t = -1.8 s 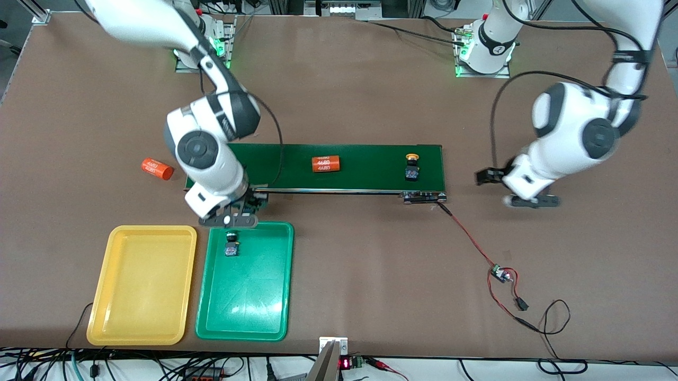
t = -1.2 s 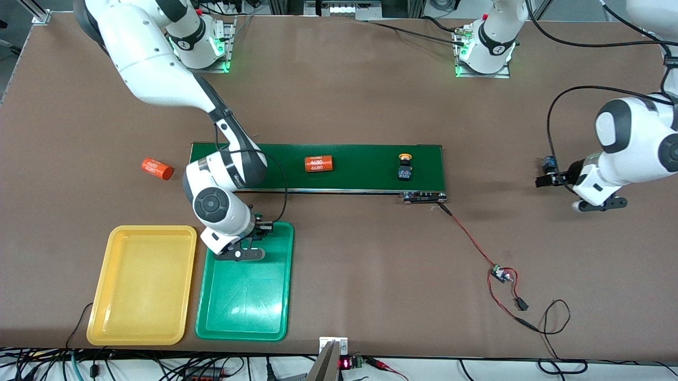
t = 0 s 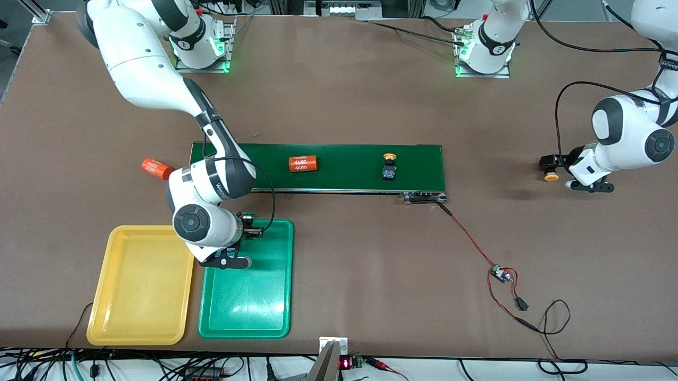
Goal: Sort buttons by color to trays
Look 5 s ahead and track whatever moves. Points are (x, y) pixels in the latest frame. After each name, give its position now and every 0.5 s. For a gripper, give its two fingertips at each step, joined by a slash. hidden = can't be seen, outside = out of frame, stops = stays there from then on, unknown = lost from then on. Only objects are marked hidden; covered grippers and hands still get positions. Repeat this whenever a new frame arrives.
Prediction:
orange cylinder: (303, 163) (297, 163) (291, 163) (284, 163) (279, 163) (273, 163) (267, 163) (260, 163) (254, 163) (250, 163) hidden
green push button: (249, 225) (250, 234) (251, 243) (257, 248) stops
yellow push button: (390, 167) (383, 167) (377, 166) (371, 166) (366, 166) (359, 166) (353, 166) (346, 166) (341, 166) (335, 166) (328, 166)
yellow push button: (550, 168) (550, 168) (550, 168) (549, 174) (532, 180) (484, 179) (446, 172) (426, 165) (414, 162) (411, 162) (407, 163)
robot's left gripper: (541, 164)/(567, 166) (539, 163)/(564, 165) (540, 164)/(556, 165) (545, 170)/(554, 171) (529, 179)/(539, 181) (478, 178)/(488, 181) (440, 169)/(450, 171) (418, 160)/(429, 161) (412, 157)/(422, 158) (404, 163)/(429, 165) (423, 168)/(455, 168)
robot's right gripper: (241, 233)/(254, 234) (232, 241)/(244, 241) (236, 253)/(249, 254) (246, 256)/(259, 256) (236, 254)/(263, 255) (218, 236)/(250, 238) (198, 201)/(233, 203) (197, 183)/(231, 185) (213, 175)/(245, 178) (246, 162)/(276, 168) (257, 162)/(287, 166)

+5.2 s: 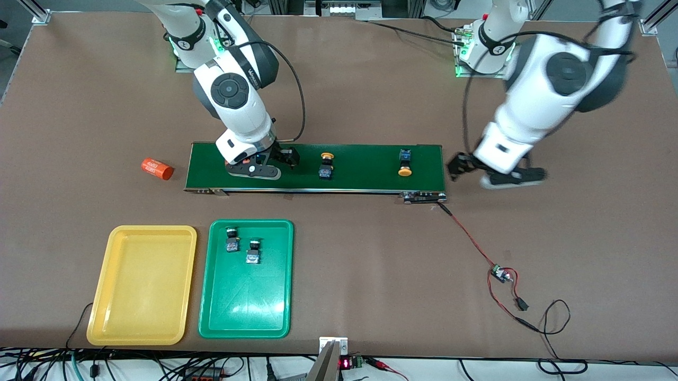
orange cylinder: (157, 168) (157, 168) (157, 168) (157, 168) (157, 168) (157, 168) (157, 168) (157, 168) (157, 168) (151, 171) (142, 177)
orange cylinder: (239, 163) (233, 163) (227, 163) (220, 163) (213, 163) (207, 163) (201, 163) (194, 162) hidden (168, 189) (170, 195)
yellow push button: (326, 166) (320, 166) (313, 165) (306, 165) (302, 165) (299, 165) (296, 165) (292, 166) (259, 170) (195, 179) (134, 195)
yellow push button: (405, 163) (398, 163) (392, 163) (385, 163) (379, 163) (372, 163) (365, 163) (359, 162) (352, 162) (345, 162) (338, 162)
robot's left gripper: (453, 178)/(485, 174) (529, 183)/(565, 179) (582, 161)/(625, 160) (582, 158)/(624, 157) (585, 163)/(628, 162) (586, 164)/(629, 162) (590, 163)/(633, 161) (583, 162)/(626, 161) stops
robot's right gripper: (260, 165)/(290, 168) (270, 168)/(300, 172) (271, 170)/(300, 173) (271, 171)/(301, 173) (274, 170)/(303, 172) (275, 170)/(303, 172) (278, 171)/(300, 172) (279, 173)/(291, 173) (247, 175)/(260, 176) (181, 189)/(196, 189) (120, 201)/(135, 201)

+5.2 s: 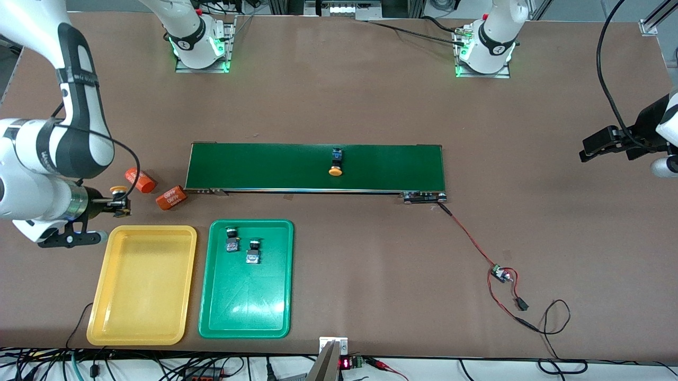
yellow push button: (120, 201) (116, 228) (131, 245) (139, 250) stops
yellow push button: (336, 162) (329, 162) (323, 162) (316, 162) (310, 162) (304, 162) (297, 162) (291, 162) (284, 162) (278, 162) (272, 162)
robot's right gripper: (112, 210)/(126, 209) (107, 236)/(121, 235) (124, 252)/(137, 250) (133, 258)/(146, 256) (129, 258)/(154, 253) (127, 240)/(157, 234) (135, 207)/(168, 205) (152, 180)/(188, 178) (180, 179)/(214, 178) (210, 169)/(241, 170) (225, 161)/(255, 165)

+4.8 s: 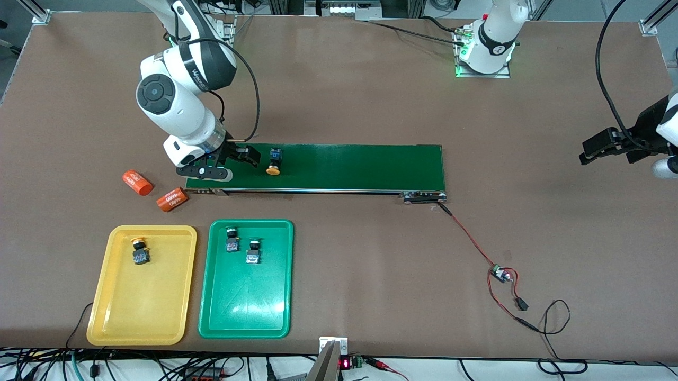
yellow push button: (274, 162) (268, 162) (262, 162) (257, 161) (252, 162) (248, 164) (240, 168) (199, 178) (178, 205) (149, 235) (155, 257)
robot's right gripper: (224, 163)/(254, 166) (232, 159)/(262, 163) (235, 160)/(265, 161) (238, 163)/(267, 164) (235, 165)/(261, 166) (238, 168)/(250, 169) (232, 172)/(242, 173) (193, 182)/(205, 182) (171, 211)/(183, 211) (142, 242)/(153, 241) (152, 267)/(163, 266)

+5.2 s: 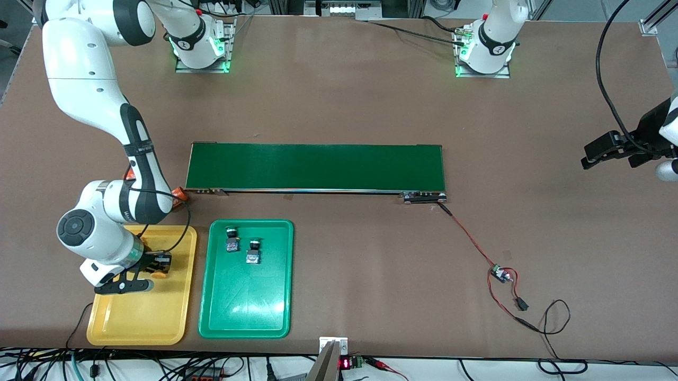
robot's right gripper: (154, 271)/(164, 270) (152, 271)/(174, 270) (145, 262)/(176, 260) (129, 231)/(162, 229) (106, 195)/(143, 192) (75, 148)/(117, 146) (72, 114)/(114, 116) (76, 118)/(116, 121) (57, 117)/(98, 121) stops

